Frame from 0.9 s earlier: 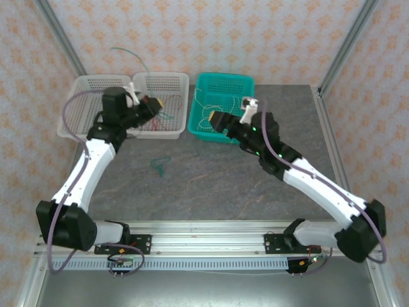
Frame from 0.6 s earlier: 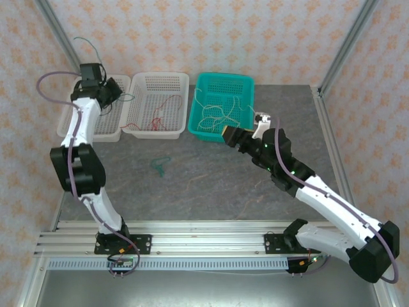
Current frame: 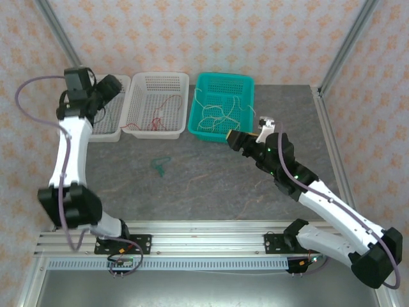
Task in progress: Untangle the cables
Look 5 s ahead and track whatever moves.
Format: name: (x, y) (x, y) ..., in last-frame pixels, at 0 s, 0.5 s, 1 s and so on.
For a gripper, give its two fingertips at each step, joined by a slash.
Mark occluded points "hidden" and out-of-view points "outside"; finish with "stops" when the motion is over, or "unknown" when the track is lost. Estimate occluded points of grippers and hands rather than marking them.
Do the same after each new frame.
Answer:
green cable: (160, 165) hidden hidden hidden (174, 146) (182, 147) (166, 130) (121, 95) (102, 89) (101, 101) (100, 113)
robot's left gripper: (102, 95)/(115, 84) (161, 162)/(177, 159) (156, 172)/(168, 171) (165, 161)/(166, 161) (171, 153)/(171, 153) (167, 152)/(167, 152) (162, 147)/(162, 147) (108, 99)/(108, 99) (83, 106)/(92, 98) (123, 113)/(139, 103) (125, 152)/(150, 148)
robot's right gripper: (231, 131)/(245, 134) (225, 135)/(239, 138) (226, 135)/(240, 138) (226, 138)/(240, 140) (188, 151)/(200, 152) (184, 140)/(184, 140) (208, 146)/(208, 146) (220, 128)/(232, 130) (235, 142)/(249, 145) (259, 133)/(275, 142) (284, 138)/(306, 147)

